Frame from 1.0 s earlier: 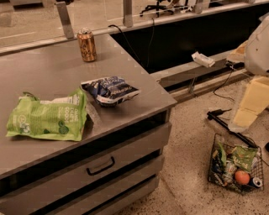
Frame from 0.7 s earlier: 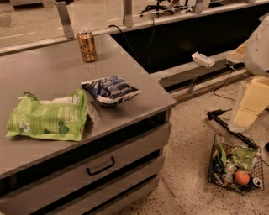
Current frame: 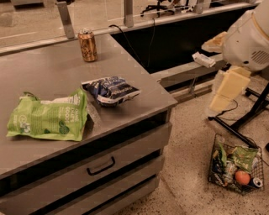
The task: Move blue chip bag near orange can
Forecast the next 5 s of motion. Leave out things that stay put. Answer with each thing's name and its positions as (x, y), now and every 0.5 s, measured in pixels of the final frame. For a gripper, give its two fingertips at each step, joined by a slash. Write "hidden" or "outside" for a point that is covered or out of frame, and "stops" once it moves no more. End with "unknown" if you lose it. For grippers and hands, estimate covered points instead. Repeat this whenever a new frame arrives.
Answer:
blue chip bag: (111, 91) (111, 91) (111, 91) (111, 91) (111, 91) (110, 91) (108, 91) (108, 89) (115, 82) (122, 72) (124, 61)
robot gripper: (203, 47)/(211, 114) (176, 47)/(186, 112) (165, 50)/(175, 115) (145, 53)/(156, 116) (126, 58)/(139, 116) (117, 71)/(126, 112) (113, 79)/(119, 107) (114, 81)/(118, 100) (121, 76)/(121, 92) (128, 67)/(128, 82) (129, 56)/(129, 71)

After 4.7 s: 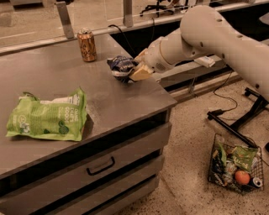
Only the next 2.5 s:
blue chip bag: (124, 68) (123, 57) (119, 52) (114, 51) (109, 50) (108, 56)
robot gripper: (130, 64)/(130, 78) (128, 52)/(128, 67) (125, 47)/(125, 62) (120, 45)/(120, 60) (115, 44)/(116, 58) (116, 35)/(115, 67)

